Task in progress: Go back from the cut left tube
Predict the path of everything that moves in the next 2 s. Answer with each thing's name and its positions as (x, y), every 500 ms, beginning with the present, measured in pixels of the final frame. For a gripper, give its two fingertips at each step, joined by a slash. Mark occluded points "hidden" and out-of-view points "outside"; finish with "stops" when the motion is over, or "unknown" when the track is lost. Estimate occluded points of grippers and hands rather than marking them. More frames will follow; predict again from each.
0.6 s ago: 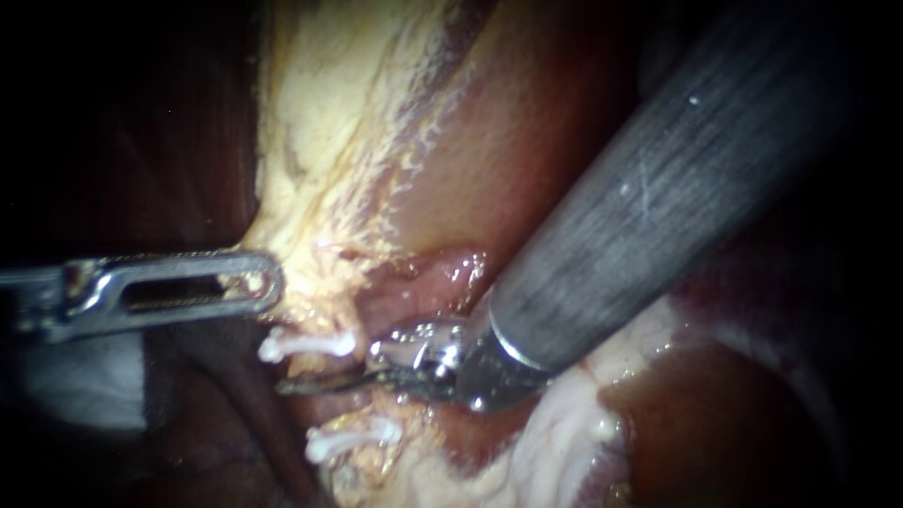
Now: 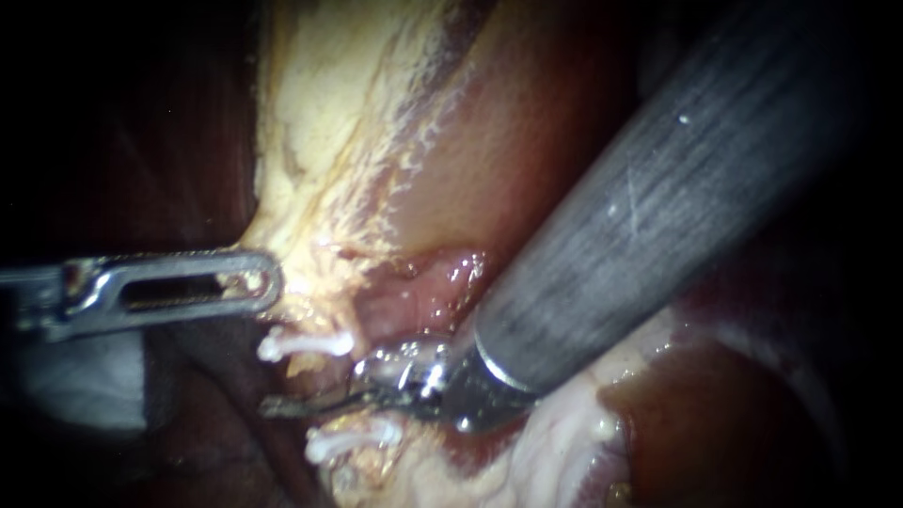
left gripper (forceps): (282, 281)/(277, 272) (281, 281)/(275, 272) (279, 276)/(273, 268) (282, 276)/(277, 268) (301, 281)/(293, 272)
right gripper (scissors): (261, 404)/(261, 411) (274, 380)/(265, 443) (335, 402)/(352, 477) (470, 331)/(491, 419) (543, 278)/(563, 371)

